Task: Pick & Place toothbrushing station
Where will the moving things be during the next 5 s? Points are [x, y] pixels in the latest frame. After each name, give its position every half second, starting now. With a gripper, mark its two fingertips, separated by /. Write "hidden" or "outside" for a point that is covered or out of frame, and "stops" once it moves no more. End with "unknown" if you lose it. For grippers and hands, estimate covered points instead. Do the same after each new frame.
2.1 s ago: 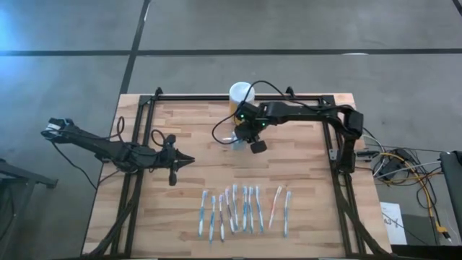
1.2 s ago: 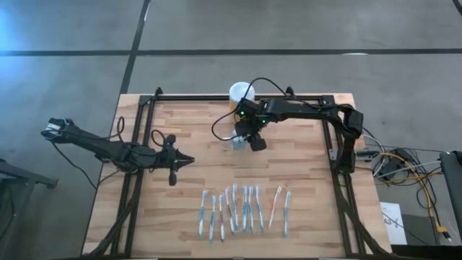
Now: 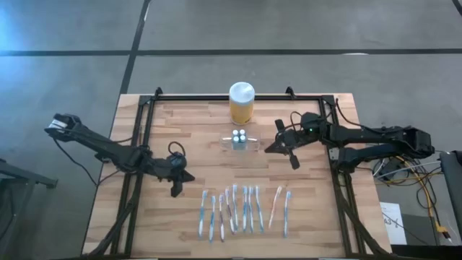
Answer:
blue and white toothbrush: [202, 214] [202, 214] [202, 214] [201, 213] [199, 204] [201, 181] [214, 141] [222, 126] [227, 125] [229, 127] [231, 128]
robot's left gripper: [195, 179]/[195, 179] [195, 201]/[195, 201] [198, 203]/[204, 211] [199, 201]/[207, 209] [198, 197]/[201, 200] [208, 174]/[208, 174] [220, 126]/[220, 126] [224, 118]/[224, 118] [227, 119]/[227, 119] [227, 120]/[227, 121] [223, 121]/[226, 126]
robot's right gripper: [265, 151]/[265, 151] [267, 154]/[267, 154] [282, 153]/[282, 153] stops

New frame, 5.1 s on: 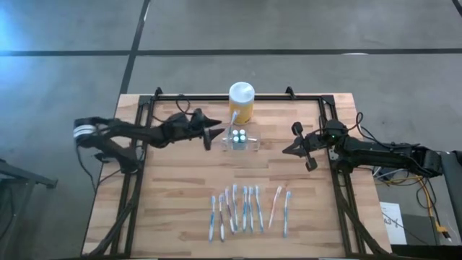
blue and white toothbrush: [286, 214] [286, 214] [286, 214] [286, 214] [286, 214] [286, 214] [286, 214] [288, 212] [292, 209] [282, 181] [266, 148]
robot's left gripper: [222, 120]/[224, 128] [203, 141]/[203, 142] [189, 148]/[189, 149] [187, 149]/[187, 149] [188, 151]/[188, 151] stops
robot's right gripper: [282, 151]/[282, 151] [282, 152]/[282, 152] [283, 146]/[283, 146] [286, 145]/[286, 145] [288, 175]/[288, 175] [292, 196]/[292, 196] [282, 212]/[291, 208] [283, 207]/[291, 202] [285, 198]/[286, 197] [277, 175]/[278, 175] [255, 145]/[255, 144]

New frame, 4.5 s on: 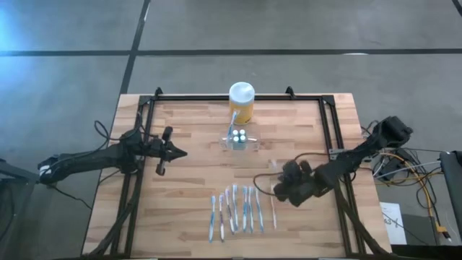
blue and white toothbrush: [282, 181] [266, 148] [254, 128] [252, 127] [251, 130] stops
robot's right gripper: [277, 175]/[278, 175] [255, 145]/[255, 144] [254, 123]/[254, 122] [249, 122]/[249, 122] [248, 132]/[249, 132] [249, 135]/[250, 133] [249, 133]/[251, 127] [259, 137]/[260, 131] [273, 163]/[274, 162] [277, 189]/[277, 189] [269, 201]/[275, 195]

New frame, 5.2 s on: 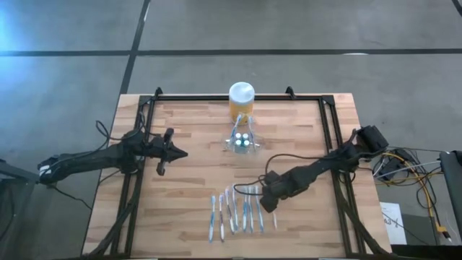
pink and white toothbrush: [274, 207] [279, 204] [280, 192] [269, 171] [258, 151] [261, 139] [261, 135] [258, 136] [255, 136] stops
robot's right gripper: [270, 200]/[277, 193] [275, 195]/[278, 191] [271, 191]/[271, 190] [253, 167]/[253, 166] [252, 144]/[252, 144] [261, 128]/[261, 128] [258, 127]/[258, 127] [254, 129]/[254, 129] [254, 129]/[254, 129] [254, 130]/[257, 126] [261, 134]/[264, 129]

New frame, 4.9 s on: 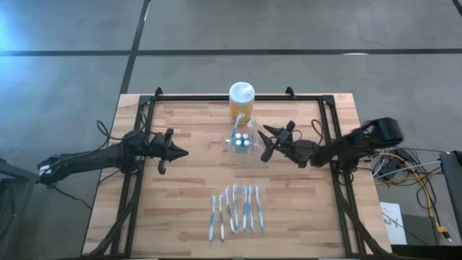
blue and white toothbrush: [212, 218] [212, 218] [212, 218] [212, 218] [212, 218] [212, 218] [212, 218] [212, 218] [212, 218] [211, 218] [205, 211]
robot's left gripper: [188, 154]/[188, 154] [188, 154]/[188, 154] [188, 152]/[188, 153] [188, 153]/[188, 153] [187, 156]/[187, 156] [190, 161]/[190, 161] [203, 185]/[204, 188] [205, 206]/[212, 212] [211, 205]/[217, 211] [209, 207]/[215, 213] [201, 206]/[204, 211]
robot's right gripper: [258, 130]/[263, 126] [275, 146]/[275, 146] [285, 145]/[285, 145] [286, 146]/[286, 146] [287, 144]/[287, 144] [285, 151]/[285, 151] [285, 149]/[285, 149] stops

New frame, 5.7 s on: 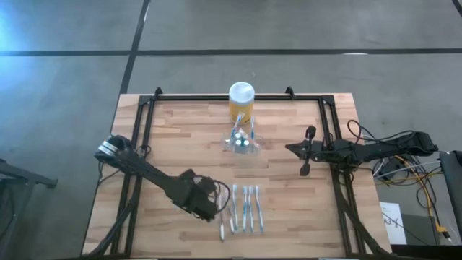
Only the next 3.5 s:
blue and white toothbrush: [195, 199] [187, 174] [193, 154] [200, 137] [200, 136] [199, 136] [203, 129] [216, 124]
robot's left gripper: [204, 194]/[204, 194] [192, 167]/[192, 168] [197, 151]/[197, 151] [199, 132]/[199, 132] [200, 130]/[200, 131] [194, 138]/[194, 138] [194, 127]/[194, 127] [214, 118]/[214, 118]

